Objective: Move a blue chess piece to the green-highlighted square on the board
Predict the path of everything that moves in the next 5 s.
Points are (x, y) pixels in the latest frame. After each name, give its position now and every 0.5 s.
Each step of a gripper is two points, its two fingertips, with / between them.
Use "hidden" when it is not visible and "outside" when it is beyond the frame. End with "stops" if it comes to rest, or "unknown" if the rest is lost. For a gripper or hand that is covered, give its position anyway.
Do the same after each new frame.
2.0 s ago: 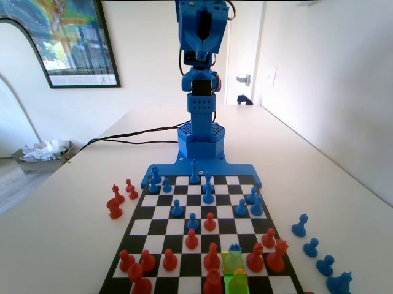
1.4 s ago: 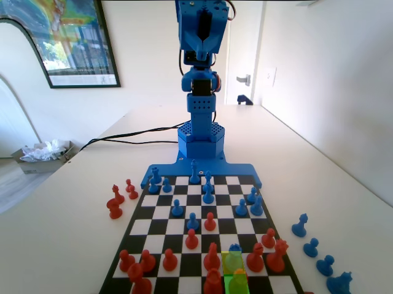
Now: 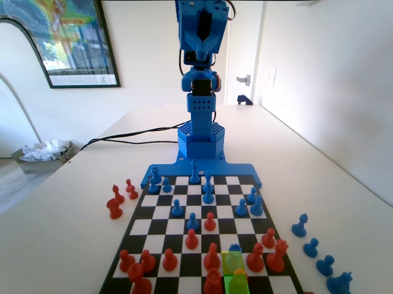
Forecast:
gripper: (208, 76)/(208, 76) (215, 65)/(215, 65) (209, 84)/(209, 84) (210, 136)/(210, 136) (223, 182)/(223, 182) (236, 230)/(236, 230) (252, 257)/(244, 257) (249, 283)/(234, 282) (251, 282)/(236, 281) (253, 291)/(238, 291) (251, 293)/(236, 292)

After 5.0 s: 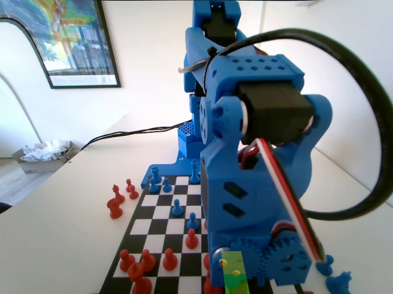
red rook: (238, 284) hidden hidden hidden hidden (242, 279) (189, 233) (91, 181) (57, 184) (84, 207) (107, 219)
gripper: (251, 293)/(236, 292) outside outside outside outside (245, 287)/(239, 287) (224, 264)/(216, 262) (74, 199)/(71, 196) (58, 206)/(57, 203) (93, 225)/(92, 223) (112, 235)/(109, 233)

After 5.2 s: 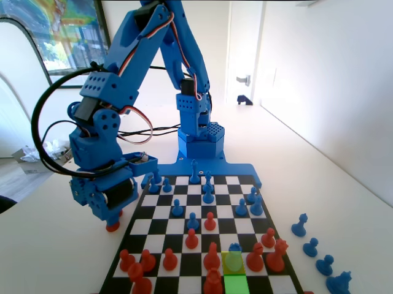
gripper: (113, 237)/(111, 235) (112, 238)/(106, 232) (110, 224)/(106, 221) (133, 201)/(132, 200) (222, 232)/(216, 231) (239, 257)/(233, 256) (247, 265)/(242, 265) (253, 264)/(246, 264) (242, 265)/(233, 265) (238, 264)/(229, 264) (242, 266)/(233, 266)

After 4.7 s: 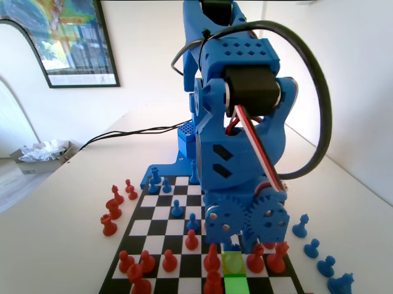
blue rook: (234, 258) (234, 258) (234, 258) (234, 258) (234, 258) (234, 258) (234, 258) (234, 258) (234, 257) (240, 272) (240, 282)
gripper: (243, 266)/(233, 266) (240, 266)/(230, 265) (240, 267)/(229, 267) (242, 273)/(230, 272) (243, 275)/(232, 275) (243, 275)/(232, 275) (241, 278)/(230, 278) (241, 275)/(234, 275) (239, 266)/(234, 266) (249, 285)/(242, 284) (248, 290)/(242, 289)

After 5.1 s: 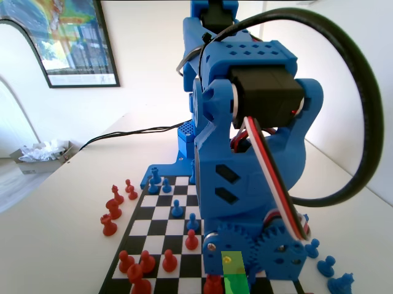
gripper: (249, 293)/(243, 293) (247, 293)/(241, 292) (246, 291)/(240, 291) outside/(231, 293) (249, 290)/(235, 287) (255, 266)/(252, 266) (235, 173)/(235, 173) (218, 79)/(218, 79) (211, 83)/(211, 83) (210, 90)/(210, 90) (208, 78)/(208, 78)

